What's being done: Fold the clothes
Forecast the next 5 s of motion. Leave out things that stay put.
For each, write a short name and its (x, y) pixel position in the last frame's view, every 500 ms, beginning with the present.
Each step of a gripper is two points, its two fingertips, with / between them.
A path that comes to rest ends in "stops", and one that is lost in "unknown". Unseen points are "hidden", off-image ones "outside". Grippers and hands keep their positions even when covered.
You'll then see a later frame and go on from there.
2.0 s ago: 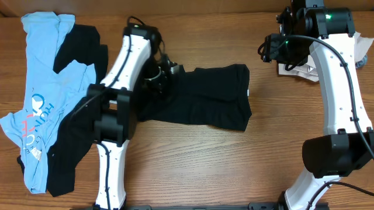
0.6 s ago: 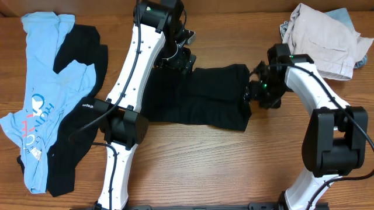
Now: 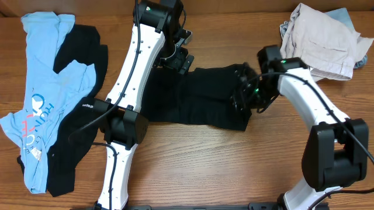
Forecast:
robot's left gripper: (163, 66)/(186, 74) (162, 66)/(186, 74) (162, 65)/(186, 74) (161, 65)/(187, 74) (161, 65)/(187, 74) (161, 65)/(187, 74) (154, 63)/(180, 73) (126, 57)/(154, 63) (122, 53)/(150, 59) (122, 51)/(150, 57) (122, 50)/(150, 55)
robot's right gripper: (227, 108)/(243, 107) (231, 110)/(232, 110) (229, 93)/(229, 93) (220, 92)/(243, 91) (230, 91)/(254, 92) (236, 97)/(244, 97) (261, 106)/(262, 106) (262, 82)/(262, 82) (181, 91)/(197, 87) (185, 88)/(213, 84) (191, 108)/(201, 104)

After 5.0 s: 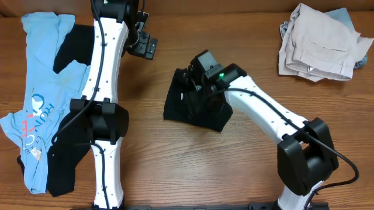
black garment with white tag: (198, 100) (197, 99) (193, 101) (189, 104) (182, 94) (177, 86) (177, 87) (177, 87) (183, 88) (193, 89) (193, 89)
robot's right gripper: (189, 108)/(203, 102) (188, 112)/(188, 112) (157, 137)/(175, 124) (174, 91)/(192, 85) (182, 76)/(182, 76) (162, 60)/(186, 54) (172, 91)/(196, 84) (172, 106)/(192, 105) (193, 100)/(216, 103) (240, 61)/(264, 70) (186, 77)/(212, 73)

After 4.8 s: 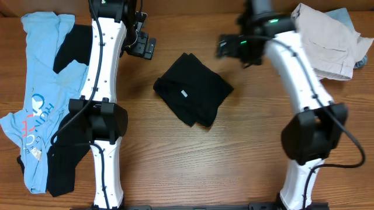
black garment with white tag: (193, 89) (193, 89) (193, 89) (195, 88) (196, 87) (196, 86) (197, 85) (198, 85) (208, 80) (240, 41) (316, 25)
robot's left gripper: (121, 51)/(149, 56) (114, 51)/(142, 55) (109, 51)/(137, 54) (108, 53)/(137, 56) stops
robot's right gripper: (214, 56)/(240, 60) (176, 103)/(196, 91) (175, 107)/(188, 95) (166, 118)/(177, 106) (168, 114)/(177, 105) (171, 104)/(182, 94) (177, 104)/(188, 93) (182, 100)/(182, 99) (198, 87)/(198, 86) (246, 27)/(247, 26) (317, 1)/(317, 1)

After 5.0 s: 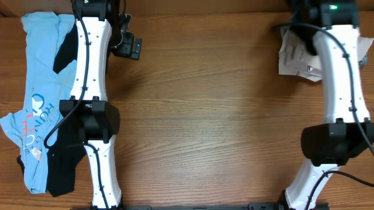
black garment with white tag: (316, 25) (359, 26) (327, 36) stops
robot's right gripper: (317, 1)/(317, 1) outside (320, 24)/(338, 25) (302, 7)/(336, 13) (326, 24)/outside (334, 23)/outside (298, 38)/(345, 27) (269, 106)/(304, 98) (264, 119)/(296, 112) (267, 119)/(298, 116) (268, 119)/(299, 117)

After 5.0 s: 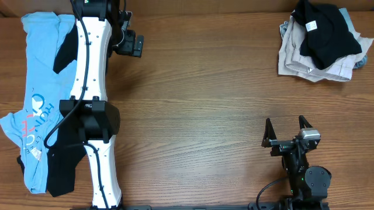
robot's left gripper: (112, 53)/(140, 54) (109, 52)/(138, 54) (86, 91)/(122, 93) (73, 92)/(112, 93) (88, 113)/(123, 115) (95, 121)/(128, 122) stops

